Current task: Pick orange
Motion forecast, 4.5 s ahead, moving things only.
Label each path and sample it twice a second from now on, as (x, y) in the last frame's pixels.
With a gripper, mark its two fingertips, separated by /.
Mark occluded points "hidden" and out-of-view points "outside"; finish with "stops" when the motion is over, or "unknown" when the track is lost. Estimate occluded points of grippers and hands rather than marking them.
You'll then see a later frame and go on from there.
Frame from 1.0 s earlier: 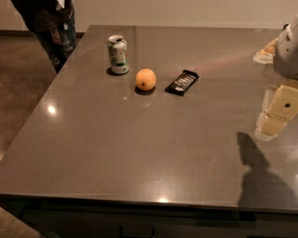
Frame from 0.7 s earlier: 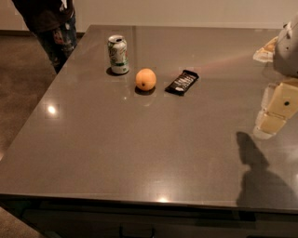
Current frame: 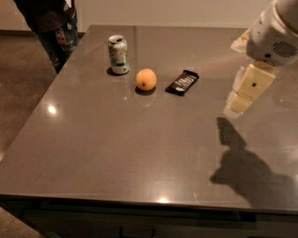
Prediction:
orange: (146, 79) (146, 79) (146, 79) (146, 79) (146, 79) (146, 79) (146, 79) (146, 79) (147, 79) (149, 66)
robot gripper: (230, 114)/(232, 47) (195, 99)/(207, 42) (169, 91)/(188, 42) (152, 89)/(174, 45) (141, 89)/(163, 50) (135, 92)/(158, 56) (133, 94)/(155, 63) (137, 89)/(150, 71) (139, 86)/(149, 73) (141, 73)/(152, 60)

